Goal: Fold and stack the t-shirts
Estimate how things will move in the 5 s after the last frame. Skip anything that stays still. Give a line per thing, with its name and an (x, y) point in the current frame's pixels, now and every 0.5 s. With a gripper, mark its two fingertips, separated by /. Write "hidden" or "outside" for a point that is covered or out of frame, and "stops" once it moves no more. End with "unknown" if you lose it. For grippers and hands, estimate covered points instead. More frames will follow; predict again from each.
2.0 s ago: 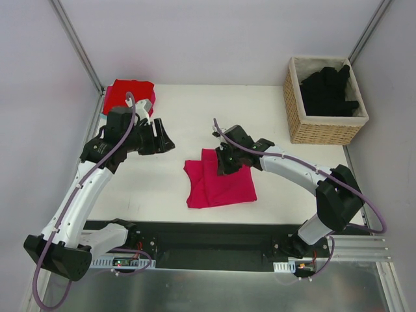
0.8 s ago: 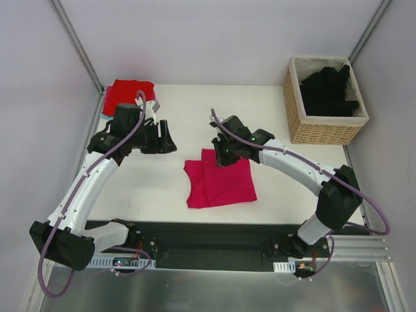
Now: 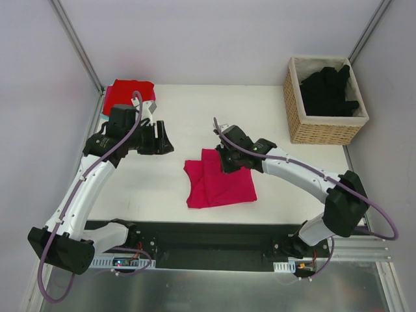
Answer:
magenta t-shirt: (220, 179) (220, 179) (219, 179) (217, 172) (216, 168) stops
robot's left gripper: (159, 147)/(172, 148) (155, 145)/(168, 145) (154, 142)/(168, 140) (153, 139)/(167, 138) (152, 138)/(166, 136) (148, 133)/(163, 131) (147, 136)/(162, 134) (152, 140)/(165, 139) (130, 150)/(147, 150) (131, 153)/(147, 152) (160, 164)/(174, 164)
robot's right gripper: (222, 169)/(222, 169) (218, 181)/(219, 181) (223, 186)/(223, 186) (217, 180)/(217, 180) (219, 176)/(219, 176) (222, 149)/(223, 148) (232, 152)/(236, 151) (243, 153)/(253, 152) (284, 163)/(307, 163) (284, 160)/(305, 161) (269, 146)/(289, 148)

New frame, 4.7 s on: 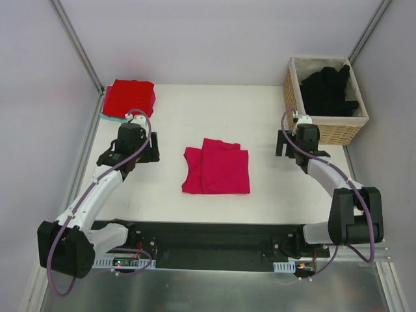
magenta t-shirt: (217, 168) (217, 168) (217, 168) (217, 168) (217, 168) (217, 168) (217, 168) (214, 169) (207, 170) (198, 170) (198, 170)
robot's left gripper: (143, 154)/(158, 154) (171, 167)/(183, 167) (194, 177)/(194, 177) (193, 176)/(194, 176) (193, 175)/(193, 176) (191, 172)/(191, 173) (187, 171)/(188, 171) (186, 171)/(187, 171) (182, 164)/(182, 164) (178, 166)/(178, 166) (188, 173)/(189, 173)
robot's right gripper: (279, 148)/(300, 149) (251, 156)/(268, 157) (225, 167)/(229, 166) (205, 174)/(213, 172) (201, 176)/(209, 173) (203, 180)/(211, 177) (204, 181)/(211, 178) (208, 180)/(208, 180) (204, 164)/(204, 164) (203, 161)/(203, 161) (205, 159)/(205, 159)

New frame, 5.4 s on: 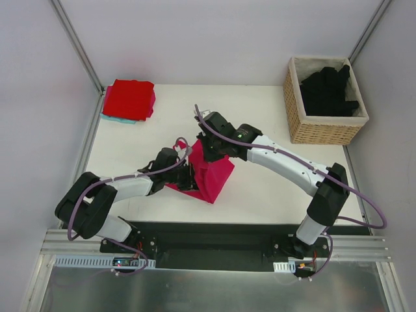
magenta t-shirt: (198, 170) (198, 170) (196, 167) (194, 166) (188, 164) (188, 165) (192, 162) (208, 169) (224, 180) stops
robot's left gripper: (203, 188)/(204, 188) (209, 192)/(209, 191) (207, 192)/(208, 192) (206, 192)/(206, 192) (176, 165)/(186, 163) (165, 149)/(169, 149) (170, 164)/(177, 163) (170, 160)/(181, 159) (168, 157)/(183, 156) (166, 160)/(180, 158) (173, 166)/(174, 166)
robot's right gripper: (206, 158)/(206, 158) (206, 157)/(206, 157) (201, 144)/(201, 144) (190, 150)/(190, 150) (183, 146)/(183, 146) (184, 155)/(184, 155) (207, 148)/(207, 148) (247, 165)/(248, 165) (252, 178)/(267, 179) (241, 169)/(255, 169) (243, 176)/(248, 177)

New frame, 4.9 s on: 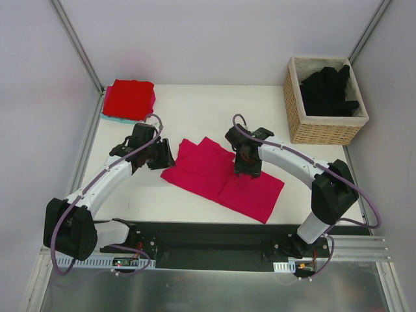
magenta t-shirt: (224, 180) (224, 180) (224, 180) (224, 180) (221, 176) (212, 169) (202, 171) stops
robot's left gripper: (168, 165)/(175, 164) (179, 169)/(179, 169) (189, 163)/(190, 163) (191, 170)/(191, 170) (188, 178)/(189, 178) (191, 197)/(192, 197) (214, 200)/(215, 200) (224, 198)/(224, 198) (228, 191)/(229, 191) (223, 180)/(232, 180) (175, 163)/(183, 161)
robot's right gripper: (241, 176)/(251, 177) (251, 185)/(251, 185) (260, 192)/(260, 192) (259, 192)/(259, 192) (259, 180)/(259, 180) (242, 146)/(242, 146) (218, 137)/(218, 137) (200, 125)/(200, 125) (207, 129)/(207, 129) (208, 128)/(208, 128) (211, 170)/(211, 170)

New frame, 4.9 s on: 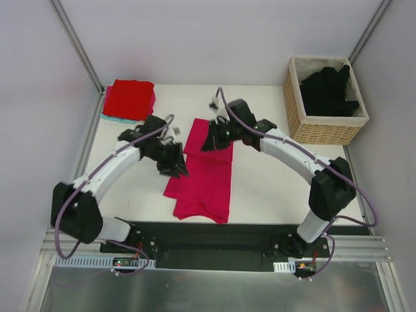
magenta t-shirt: (204, 172) (204, 172) (204, 172) (204, 172) (204, 172) (204, 172) (203, 164) (206, 161) stops
robot's left gripper: (181, 176)/(188, 174) (168, 169)/(176, 168) (164, 171)/(173, 170) (165, 172)/(173, 170) (166, 172)/(173, 170) (166, 170)/(173, 169) (166, 167)/(173, 166) (167, 170)/(175, 168) (174, 194)/(182, 192) (179, 197)/(186, 194) (180, 196)/(186, 193)
robot's right gripper: (202, 152)/(202, 152) (231, 208)/(231, 208) (226, 205)/(226, 205) (228, 203)/(228, 203) (221, 198)/(221, 198) (217, 204)/(217, 204) (220, 193)/(220, 193) (228, 186)/(228, 186) (232, 189)/(234, 188) (239, 202)/(244, 203) (244, 197)/(249, 198)

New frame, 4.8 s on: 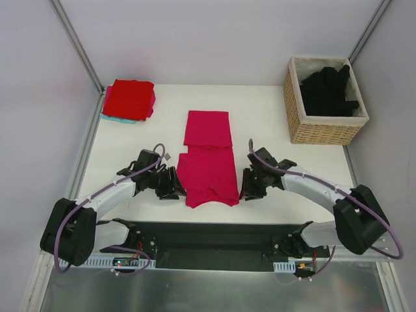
magenta t-shirt: (207, 160) (207, 160) (207, 160) (207, 160) (207, 160) (207, 159) (207, 159) (207, 159) (207, 165) (210, 182) (212, 180)
robot's left gripper: (179, 196)/(186, 193) (181, 194)/(188, 191) (182, 193)/(189, 190) (182, 194)/(189, 191) (182, 194)/(189, 191) (183, 194)/(189, 192) (182, 202)/(187, 199) (187, 201)/(188, 200) (185, 204)/(186, 204) (183, 218)/(184, 218) (183, 214)/(183, 214)
robot's right gripper: (240, 198)/(245, 199) (249, 199)/(255, 201) (241, 194)/(246, 196) (237, 192)/(242, 194) (235, 200)/(238, 202) (234, 200)/(235, 200) (232, 199)/(233, 200) (232, 200)/(232, 200) (233, 210)/(233, 210) (234, 232)/(234, 232) (242, 214)/(242, 214)

